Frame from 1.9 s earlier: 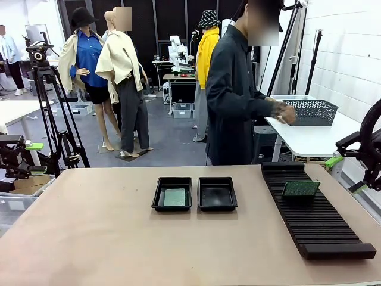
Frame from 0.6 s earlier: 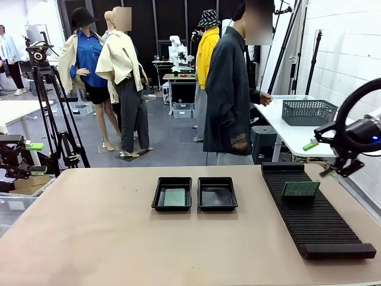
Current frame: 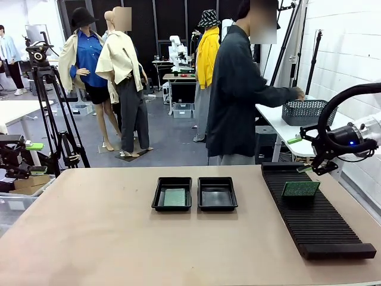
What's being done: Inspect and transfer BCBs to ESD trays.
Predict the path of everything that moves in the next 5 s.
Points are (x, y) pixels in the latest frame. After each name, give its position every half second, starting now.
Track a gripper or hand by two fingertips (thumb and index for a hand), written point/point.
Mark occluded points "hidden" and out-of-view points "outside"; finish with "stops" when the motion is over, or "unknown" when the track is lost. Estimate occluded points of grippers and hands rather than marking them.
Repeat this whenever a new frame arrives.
hand on the left: (304, 94)/(303, 99) outside outside outside (318, 91)/(317, 99) (326, 75)/(325, 84) (330, 71)/(329, 78) (330, 71)/(330, 77) (329, 71)/(332, 74) (329, 69)/(333, 72) (324, 72)/(328, 74)
hand on the right: outside outside outside outside outside outside outside (304, 74)/(308, 76) outside outside (312, 70)/(316, 69)
robot's left gripper: (43, 149)/(46, 169) (43, 149)/(46, 169) (43, 149)/(46, 169) (47, 147)/(49, 167) (90, 142)/(85, 160) (123, 151)/(113, 166) (144, 162)/(129, 172) (156, 179)/(137, 183) (163, 190)/(143, 193) (167, 196)/(146, 196) (169, 194)/(151, 194)
robot's right gripper: (297, 170)/(288, 144) (296, 174)/(292, 147) (299, 172)/(299, 146) stops

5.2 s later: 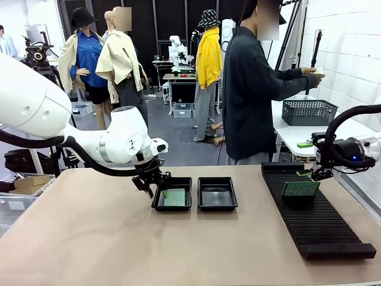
black plastic tray: (173, 194) (176, 194) (176, 196) (173, 196) (159, 193) (136, 191) (112, 190) (88, 198) (73, 200) stops
green circuit board: (174, 197) (177, 197) (177, 199) (175, 199) (161, 196) (138, 195) (116, 194) (93, 202) (78, 204) stops
hand on the left: (321, 74)/(325, 76) (314, 83)/(317, 87) (317, 78)/(320, 82) (318, 76)/(321, 81) (315, 83)/(319, 88) (313, 83)/(317, 87) (312, 83)/(316, 85) (310, 88)/(314, 90) (307, 90)/(311, 93) (289, 108)/(288, 114) (247, 156)/(241, 162)
hand on the right: (312, 70)/(316, 69) (311, 71)/(316, 69) outside outside (306, 82)/(311, 84) (304, 81)/(308, 82) (301, 76)/(303, 73) outside outside (288, 87)/(291, 84) outside
robot's left gripper: (167, 197)/(153, 197) (161, 199)/(158, 199) (159, 199)/(158, 199) (159, 199)/(158, 199) (142, 193)/(141, 193) (120, 191)/(119, 191) (93, 192)/(92, 192) (68, 202)/(68, 202) (51, 203)/(51, 203) (54, 202)/(50, 203) (59, 195)/(45, 199)

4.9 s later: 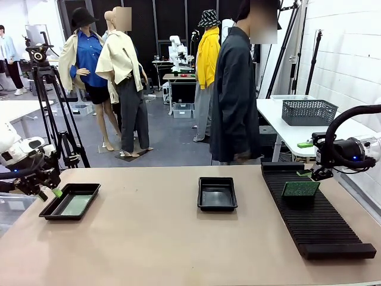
hand on the left: (249, 156)/(242, 163) (242, 155)/(237, 161) (235, 153)/(231, 159) (229, 151)/(225, 157) (245, 152)/(242, 157) (259, 154)/(255, 160) (260, 153)/(257, 158) stops
robot's left gripper: (59, 196)/(46, 200) (60, 190)/(39, 196) (60, 190)/(39, 197) (60, 190)/(39, 197) (60, 190)/(39, 197) (61, 186)/(42, 197) (49, 163)/(39, 185) (46, 158)/(41, 181) stops
robot's right gripper: (299, 173)/(299, 147) (299, 173)/(299, 147) (299, 173)/(299, 147) (299, 173)/(299, 147) (299, 173)/(299, 147) (299, 173)/(299, 147) (299, 173)/(299, 147) (299, 173)/(299, 147) (299, 173)/(299, 147) (292, 166)/(290, 144) (300, 167)/(295, 158)

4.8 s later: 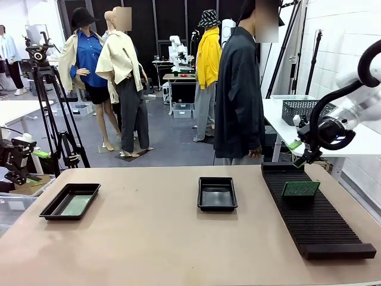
green circuit board: (301, 189) (301, 189) (301, 189) (301, 189) (301, 189) (301, 189) (300, 188) (300, 187) (300, 185) (300, 176) (293, 168)
robot's right gripper: (296, 166)/(291, 149) (297, 163)/(296, 164) (298, 169)/(301, 179) (308, 173)/(314, 187) (305, 178)/(311, 192) (303, 176)/(309, 191) (301, 178)/(305, 187) (302, 184)/(303, 185) (304, 184)/(304, 184) (304, 170)/(304, 170) (300, 168)/(300, 168)

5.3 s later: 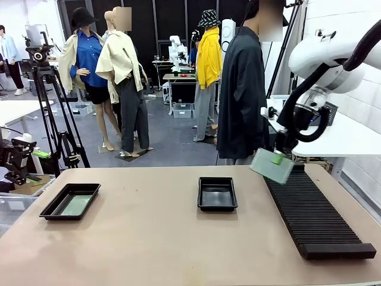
green circuit board: (272, 166) (236, 149) (223, 153) (219, 162) (216, 173) (215, 180) (215, 185) (215, 184) (215, 185) (216, 189) (217, 195)
robot's right gripper: (273, 162)/(273, 162) (238, 146)/(237, 146) (224, 151)/(224, 151) (222, 160)/(221, 160) (218, 172)/(218, 171) (218, 178)/(218, 178) (217, 182)/(216, 182) (217, 182)/(216, 181) (217, 182)/(216, 182) (219, 184)/(216, 181) (239, 179)/(223, 171)

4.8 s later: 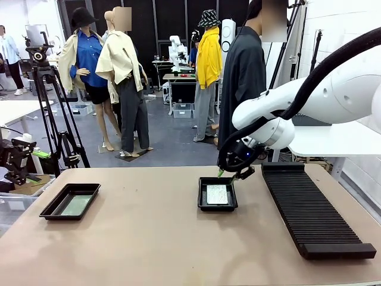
robot's left gripper: (46, 158)/(40, 181) (46, 158)/(40, 181) (46, 158)/(40, 181) (46, 158)/(40, 181) (46, 158)/(40, 181) (46, 158)/(40, 181) (46, 158)/(40, 181) (46, 158)/(40, 181) (46, 158)/(40, 181) (46, 158)/(40, 181) (61, 147)/(53, 170)
robot's right gripper: (230, 182)/(219, 176) (247, 177)/(226, 168) (247, 178)/(225, 169) (247, 178)/(225, 169) (247, 178)/(225, 169) (257, 172)/(237, 159) (281, 167)/(267, 148) (290, 171)/(280, 149) (294, 167)/(286, 145) (294, 167)/(288, 145) (295, 167)/(289, 145)

